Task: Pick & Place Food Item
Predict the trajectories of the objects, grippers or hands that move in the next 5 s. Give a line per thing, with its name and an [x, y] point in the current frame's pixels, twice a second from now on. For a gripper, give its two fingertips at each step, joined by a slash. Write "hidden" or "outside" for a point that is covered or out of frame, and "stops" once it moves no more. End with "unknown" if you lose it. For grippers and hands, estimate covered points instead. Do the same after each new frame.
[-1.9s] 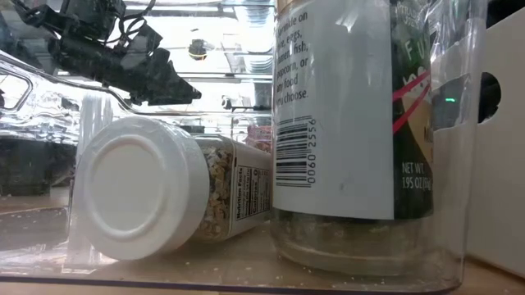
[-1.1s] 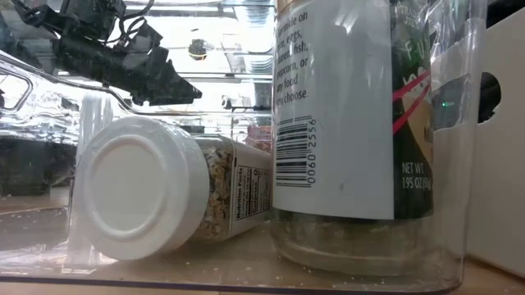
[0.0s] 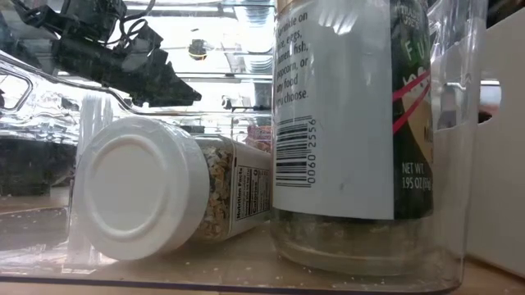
robot's left gripper: [193, 102]/[200, 98] [193, 102]/[200, 98] [194, 97]/[202, 92] [196, 89]/[204, 83] [199, 85]/[206, 78] [200, 85]/[206, 77] [200, 85]/[206, 78] [200, 85]/[206, 77] [200, 86]/[206, 78] [199, 91]/[205, 83] [214, 82]/[212, 66]
robot's right gripper: [400, 97]/[399, 97] outside outside outside outside outside outside outside outside/[523, 107] [417, 85]/[402, 98] [371, 77]/[363, 85]

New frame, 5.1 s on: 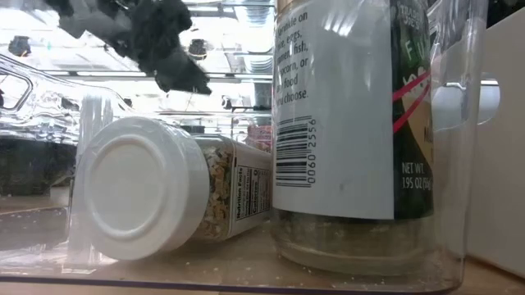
pink foil-wrapped candy: hidden hidden hidden hidden hidden hidden hidden hidden [249, 130] [262, 70] [259, 41]
robot's left gripper: [212, 90]/[210, 77] [232, 103]/[218, 117] [228, 154]/[229, 153] [231, 185]/[238, 179] [239, 185]/[246, 177] [247, 195]/[254, 187] [247, 196]/[250, 194] [250, 190]/[250, 190] [254, 131]/[254, 131] [262, 69]/[262, 69] [256, 39]/[256, 39]
robot's right gripper: [369, 81]/[362, 88] [375, 85]/[368, 92] [377, 83]/[369, 90] [388, 82]/[378, 90] [390, 84]/[380, 92] [391, 85]/[381, 92] [395, 84]/[385, 92] [398, 83]/[388, 91] [396, 85]/[386, 93] [333, 67]/[331, 71] [312, 47]/[313, 49]

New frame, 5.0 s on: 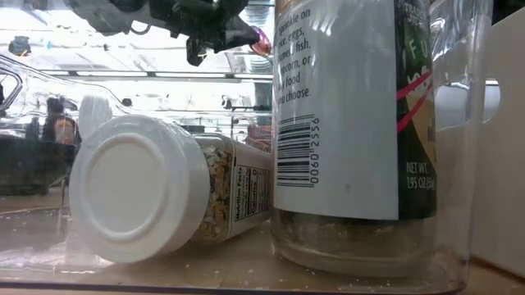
robot's left gripper: [256, 39]/[256, 39] [263, 43]/[263, 43] [263, 41]/[263, 41] [264, 39]/[264, 39] [265, 37]/[266, 36] [249, 33]/[259, 27] [210, 42]/[219, 41] [195, 43]/[198, 36] [196, 45]/[199, 39] stops
robot's right gripper: [312, 47]/[313, 49] [281, 48]/[291, 48] [275, 68]/[286, 68] [278, 71]/[282, 70] [282, 72]/[282, 72] [305, 61]/[305, 61] [358, 51]/[358, 51] [444, 24]/[444, 24] outside outside outside

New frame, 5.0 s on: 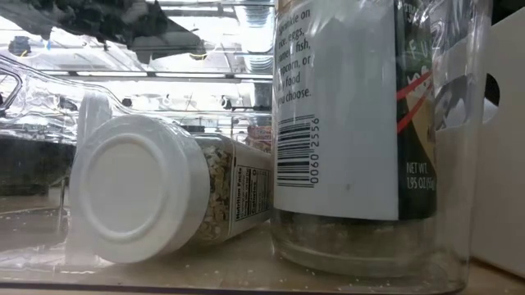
robot's left gripper: [197, 47]/[199, 41] [202, 57]/[204, 52] [203, 57]/[205, 52] [203, 57]/[205, 52] [204, 56]/[204, 52] [201, 67]/[201, 63] stops
robot's right gripper: outside outside outside outside/[510, 84] [378, 63]/[364, 76] [325, 150]/[320, 155] [315, 161]/[311, 167] [312, 172]/[311, 180] [298, 182]/[297, 190] [294, 179]/[294, 187] [293, 180]/[293, 188]

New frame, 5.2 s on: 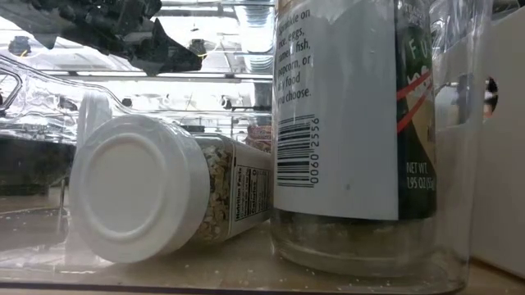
robot's left gripper: [201, 67]/[201, 63] [200, 72]/[200, 68] [199, 73]/[199, 70] [199, 73]/[199, 70] [198, 75]/[198, 72] [197, 75]/[196, 72] [197, 72]/[194, 67] [198, 86]/[192, 81] [206, 107]/[199, 102] stops
robot's right gripper: [288, 173]/[288, 182] [285, 175]/[285, 184] [285, 176]/[286, 185] [283, 175]/[284, 184] [278, 199]/[278, 199] [287, 180]/[287, 180] [301, 154]/[301, 154] [296, 152]/[296, 153] [300, 152]/[292, 161] [281, 173]/[275, 177] [279, 173]/[273, 174]

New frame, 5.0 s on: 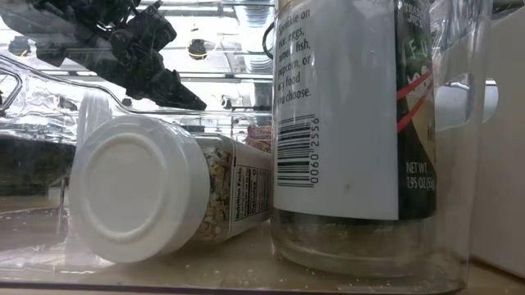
orange snack bag: hidden hidden hidden [258, 97] [249, 71] [241, 60] [235, 56] [223, 65] [209, 64] [189, 15] [130, 4]
robot's left gripper: [205, 107]/[199, 103] [206, 105]/[200, 101] [206, 104]/[198, 101] [211, 64]/[202, 74] [208, 49]/[196, 59] [209, 41]/[200, 48] [202, 52]/[202, 52] [200, 66]/[200, 66] [210, 50]/[210, 50] outside outside
robot's right gripper: [279, 173]/[273, 174] [272, 192]/[266, 190] [279, 186]/[279, 186] [288, 107]/[288, 108] [281, 82]/[281, 83] [266, 81]/[266, 81] [264, 71]/[263, 73] [272, 71]/[266, 86] [316, 131]/[315, 137] [335, 130]/[334, 137] [335, 127]/[334, 134]

